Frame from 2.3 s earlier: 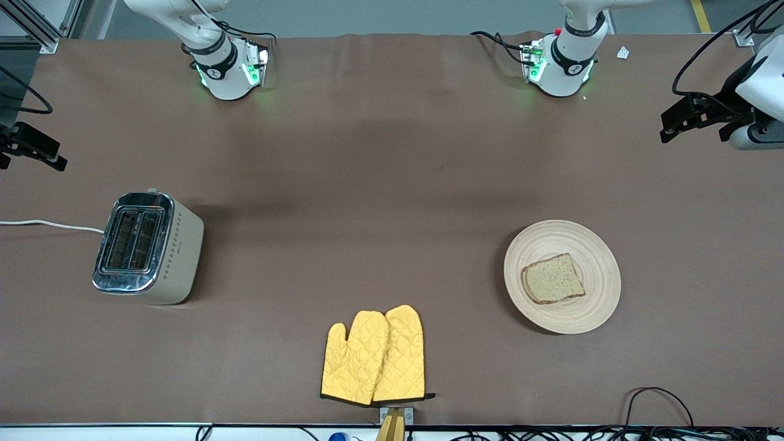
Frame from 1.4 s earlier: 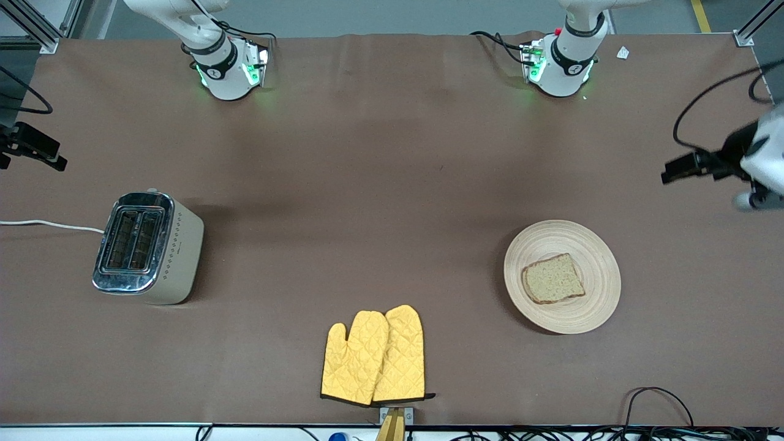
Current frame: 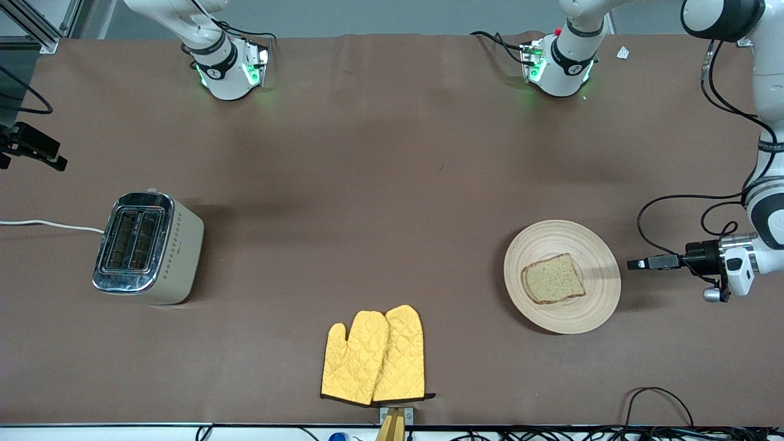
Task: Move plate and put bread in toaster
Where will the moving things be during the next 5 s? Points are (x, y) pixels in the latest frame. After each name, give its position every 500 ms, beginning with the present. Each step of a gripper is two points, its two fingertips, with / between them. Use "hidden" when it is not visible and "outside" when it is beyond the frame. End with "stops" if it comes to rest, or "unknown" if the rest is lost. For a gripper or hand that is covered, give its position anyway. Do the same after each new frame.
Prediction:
round wooden plate: (562, 277) (562, 277) (562, 277) (562, 277) (559, 279) (505, 263) (452, 248) (399, 233) (379, 233) stops
slice of bread: (552, 279) (552, 279) (552, 279) (552, 279) (549, 282) (496, 267) (442, 251) (389, 235) (369, 235) stops
robot's left gripper: (628, 265)/(637, 265) (620, 275)/(627, 275) (615, 281)/(620, 280) (608, 281)/(610, 280) (608, 283)/(609, 283) (577, 283)/(577, 283) (515, 259)/(516, 260) (447, 248)/(448, 249) (424, 245)/(426, 246) (416, 245)/(418, 246) (422, 253)/(430, 259)
robot's right gripper: (10, 164)/(63, 166) (10, 164)/(63, 166) (10, 164)/(63, 166) (10, 164)/(63, 166) (10, 164)/(63, 166) (10, 164)/(63, 166) (10, 164)/(63, 166) (10, 164)/(63, 166) (9, 164)/(62, 166) (27, 162)/(79, 163) (108, 161)/(157, 161)

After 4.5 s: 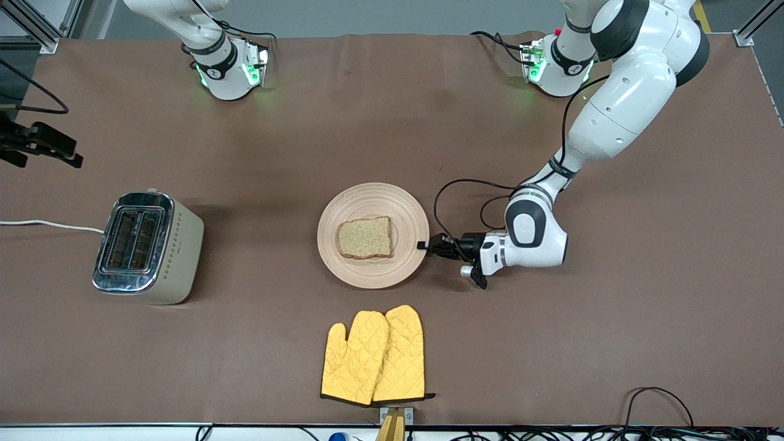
slice of bread: (364, 238) (364, 238) (364, 238) (364, 238) (364, 238) (364, 238) (364, 238) (365, 238) (361, 240) (331, 242) (263, 243)
robot's left gripper: (416, 245)/(418, 246) (423, 253)/(431, 259) (485, 281)/(500, 285) (534, 288)/(554, 293) (575, 273)/(609, 276) (672, 236)/(718, 240) (705, 205)/(759, 210) (682, 198)/(735, 200) (681, 184)/(738, 184) (662, 153)/(714, 153) (654, 144)/(706, 144)
robot's right gripper: (29, 162)/(80, 163) (111, 161)/(159, 161) (190, 187)/(236, 183) (276, 221)/(315, 220) (320, 234)/(354, 233) (322, 239)/(354, 239) (330, 238)/(354, 238) (338, 239)/(348, 239) (342, 239)/(343, 239) (315, 232)/(316, 232) (247, 227)/(248, 227)

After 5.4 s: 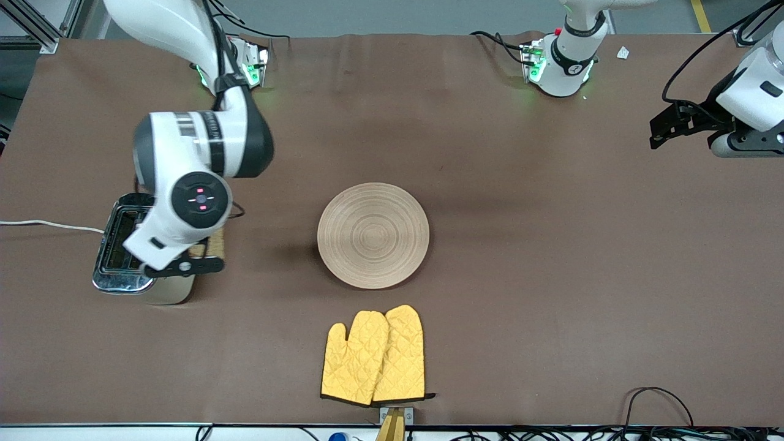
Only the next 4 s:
slice of bread: (197, 243) (136, 239) (131, 241) (130, 243) hidden hidden (136, 244) stops
robot's right gripper: (173, 228)/(174, 228) (93, 225)/(95, 225) (83, 228)/(85, 228) (87, 228)/(88, 228) (99, 230)/(100, 230) (129, 235)/(140, 237) (110, 234)/(154, 242) (75, 226)/(120, 235) (47, 206)/(91, 213)

